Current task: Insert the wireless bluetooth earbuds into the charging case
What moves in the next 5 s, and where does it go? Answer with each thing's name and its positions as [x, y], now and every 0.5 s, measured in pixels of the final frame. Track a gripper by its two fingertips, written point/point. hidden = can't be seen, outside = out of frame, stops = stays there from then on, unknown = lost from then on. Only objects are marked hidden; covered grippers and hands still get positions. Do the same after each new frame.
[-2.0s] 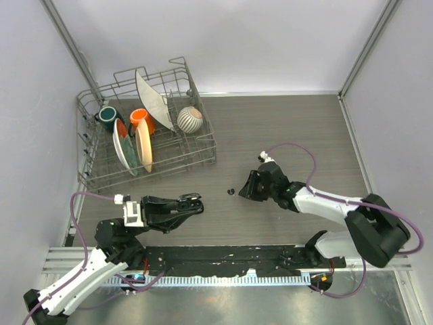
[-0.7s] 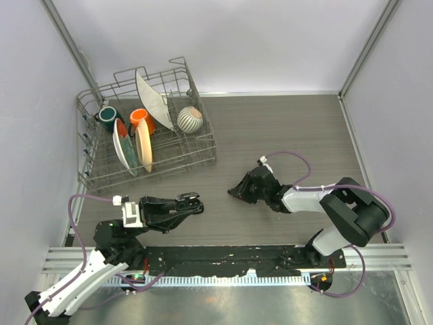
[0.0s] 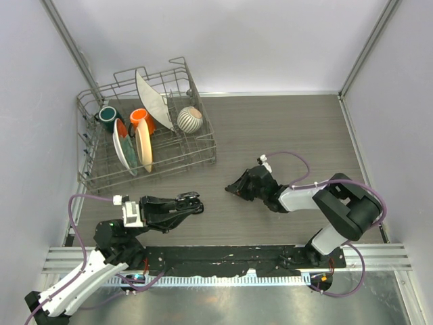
black earbud: [227, 189] [226, 188] [224, 186] [226, 186] [232, 186] [242, 193] [248, 197] [247, 196] [246, 196] hidden [231, 186]
robot's right gripper: [229, 188]/[233, 190] [228, 186]/[231, 188] [227, 185]/[229, 186] [226, 184]/[227, 184] [231, 183]/[232, 183] [246, 193]/[247, 192] [248, 195]/[250, 194] [246, 194]/[249, 193] [247, 193]/[247, 193] [240, 183]/[240, 183] [237, 186]/[237, 185]

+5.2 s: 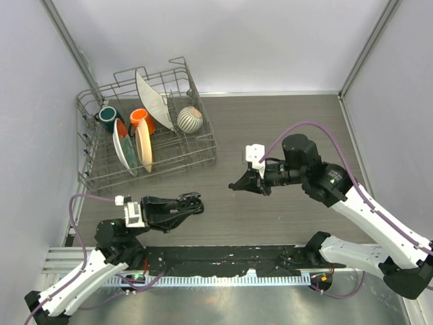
black earbud: [231, 186] [222, 199] [212, 214] [206, 211] [202, 211] hidden hidden hidden hidden hidden hidden
black oval charging case: [191, 200] [195, 204] [199, 208] [198, 209] [198, 209] [197, 207] [197, 205] [198, 203] [197, 201] [195, 199] [193, 198]
robot's left gripper: [192, 201]/[194, 208] [197, 206]/[198, 213] [202, 208]/[202, 216] [202, 210]/[202, 218] [202, 209]/[203, 217] [202, 208]/[203, 215] [201, 204]/[202, 212] [200, 202]/[201, 210] [200, 201]/[201, 209] [197, 199]/[199, 207] [197, 198]/[198, 206]
robot's right gripper: [234, 186]/[234, 186] [225, 203]/[224, 203] [216, 212]/[216, 211] [209, 207]/[209, 207] [207, 210]/[207, 210] [206, 210]/[205, 208] [205, 205]/[205, 204] [209, 206]/[207, 198] [213, 195]/[214, 177] [204, 179]/[213, 159] [193, 197]/[193, 188]

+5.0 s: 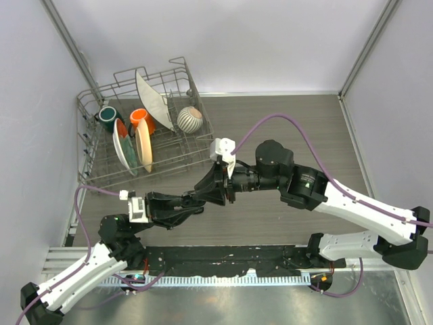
black oval charging case: [194, 198] [193, 198] [192, 198] [193, 198] [195, 197] [196, 192] [198, 188] [215, 193] [226, 201] [224, 202] [222, 202]
robot's left gripper: [197, 198]/[198, 206] [196, 198]/[198, 205] [197, 198]/[198, 205] [196, 197]/[198, 205] [196, 197]/[198, 205] [196, 192]/[198, 199] [199, 186]/[202, 192] [216, 191]/[219, 195] [229, 208]/[233, 209] [224, 201]/[228, 202] [225, 202]/[229, 201]
robot's right gripper: [193, 196]/[194, 187] [192, 199]/[193, 190] [191, 198]/[191, 190] [194, 191]/[196, 181] [190, 182]/[194, 174] [193, 194]/[195, 186] [219, 161]/[234, 153] [256, 148]/[270, 151] [258, 148]/[273, 152] stops

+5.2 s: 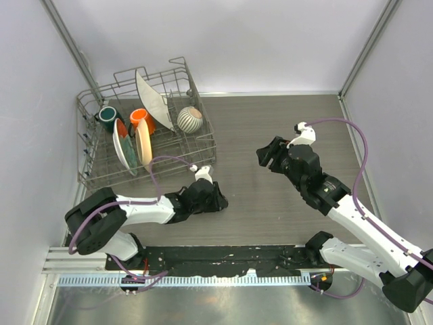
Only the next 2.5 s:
robot's left gripper: [221, 202]/[226, 202] [216, 203]/[226, 203] [212, 201]/[228, 201] [212, 186]/[232, 192] [161, 138]/[188, 142] [86, 129]/[111, 116]

